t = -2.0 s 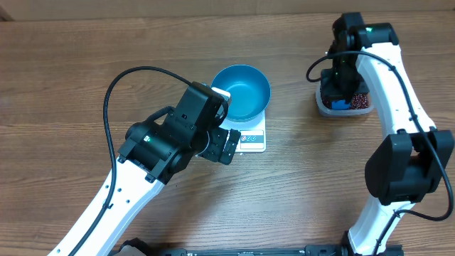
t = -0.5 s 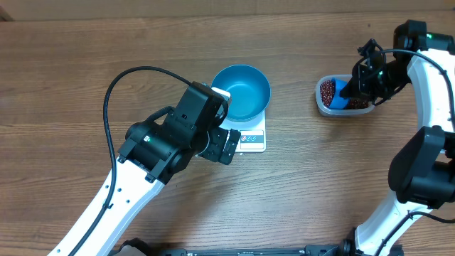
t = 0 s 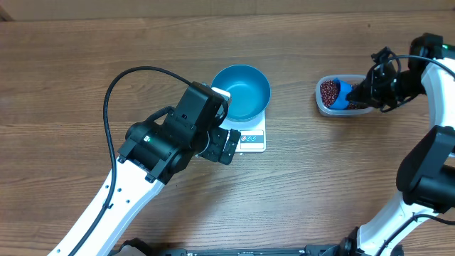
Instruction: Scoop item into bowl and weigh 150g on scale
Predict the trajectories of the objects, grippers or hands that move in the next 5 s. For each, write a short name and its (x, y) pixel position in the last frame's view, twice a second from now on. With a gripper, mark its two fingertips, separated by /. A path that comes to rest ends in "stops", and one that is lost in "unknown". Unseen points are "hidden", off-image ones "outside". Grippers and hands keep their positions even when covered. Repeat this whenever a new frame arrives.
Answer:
blue measuring scoop: (344, 95) (346, 96) (347, 97) (348, 97) (350, 97) (353, 96) (357, 92) (346, 81) (295, 68) (262, 62) (250, 69)
robot's right gripper: (349, 99)/(349, 99) (353, 101)/(353, 101) (359, 102)/(359, 102) (353, 106)/(353, 106) (362, 105)/(362, 105) (363, 106)/(363, 106) (376, 106)/(376, 106) (368, 100)/(368, 100) (310, 86)/(310, 86) (283, 73)/(283, 73) (273, 80)/(273, 80)

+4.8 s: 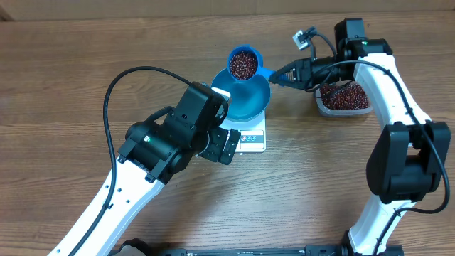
blue measuring scoop: (250, 66) (250, 72) (249, 78) (248, 85) (253, 78) stops
robot's right gripper: (272, 79)/(272, 79) (276, 80)/(276, 80) (270, 88)/(270, 88) (264, 90)/(265, 90) (269, 85)/(269, 85) (267, 86)/(267, 86) (268, 87)/(268, 87) (266, 88)/(266, 88) stops

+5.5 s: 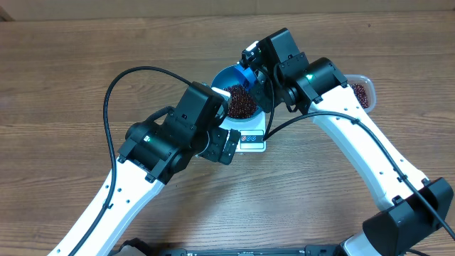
blue measuring scoop: (248, 76) (247, 75) (244, 74) (246, 73) (321, 41) hidden (352, 94) (355, 98) hidden hidden (345, 101)
robot's right gripper: (263, 88)/(263, 88) (262, 87)/(262, 87) (261, 86)/(261, 86) (263, 86)/(263, 86) (331, 60)/(331, 60) (368, 85)/(368, 85) (355, 91)/(355, 91) (358, 96)/(358, 96) (351, 100)/(351, 100) (340, 103)/(340, 103) (340, 106)/(340, 106)

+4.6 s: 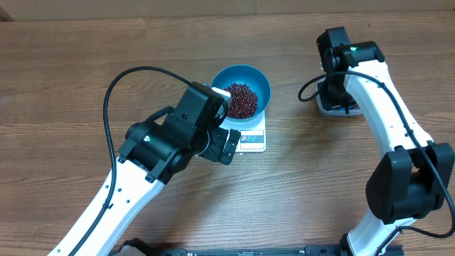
blue measuring scoop: hidden (345, 101) hidden hidden (338, 95) (340, 96) (342, 97) (343, 98) (346, 98) (351, 97) (353, 92)
robot's right gripper: (344, 103)/(344, 103) (335, 109)/(335, 109) (325, 111)/(325, 111) (328, 108)/(328, 108) (335, 106)/(335, 106) (339, 106)/(339, 106) (344, 108)/(344, 108) (346, 111)/(346, 111) (353, 110)/(353, 110) (365, 109)/(365, 109) (363, 106)/(363, 106)

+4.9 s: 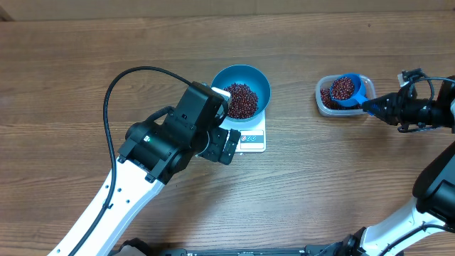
blue measuring scoop: (352, 93) (359, 87) (363, 74) (299, 70) (268, 73) (256, 75) (260, 70) (259, 72) (255, 76) stops
robot's right gripper: (363, 107)/(363, 107) (371, 102)/(371, 102) (374, 92)/(374, 92) (315, 87)/(315, 87) (281, 85)/(281, 85) (271, 89)/(271, 89) (280, 83)/(280, 83) (271, 87)/(271, 87) (274, 85)/(274, 85) (270, 86)/(270, 85) (270, 86)/(270, 85)

